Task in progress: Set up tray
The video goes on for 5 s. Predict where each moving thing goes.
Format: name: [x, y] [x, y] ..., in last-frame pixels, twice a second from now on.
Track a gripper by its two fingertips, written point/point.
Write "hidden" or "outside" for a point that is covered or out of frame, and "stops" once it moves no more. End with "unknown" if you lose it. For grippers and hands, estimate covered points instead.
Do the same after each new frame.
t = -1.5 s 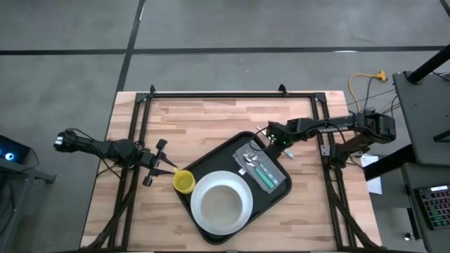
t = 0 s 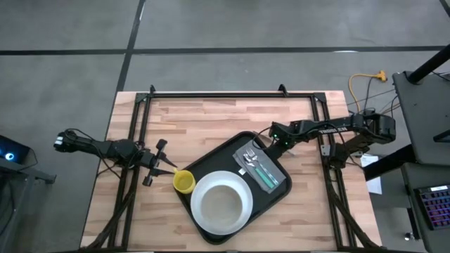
knife with light blue handle: [276, 143] [274, 142] [273, 142] [269, 148] [264, 156] [266, 159] stops
robot's right gripper: [280, 146]/[282, 145] [280, 147]/[281, 146] [279, 147]/[279, 146] [276, 149]/[276, 149] [268, 162]/[268, 161] [270, 163]/[270, 163] [271, 165]/[271, 164] stops

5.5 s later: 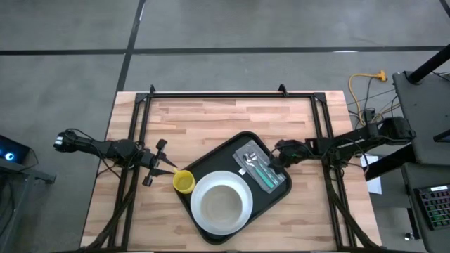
robot's right gripper: [269, 166]/[270, 165] [260, 158]/[261, 157] [257, 163]/[257, 161] [261, 175]/[260, 172] [279, 165]/[278, 162] [287, 168]/[285, 165] stops

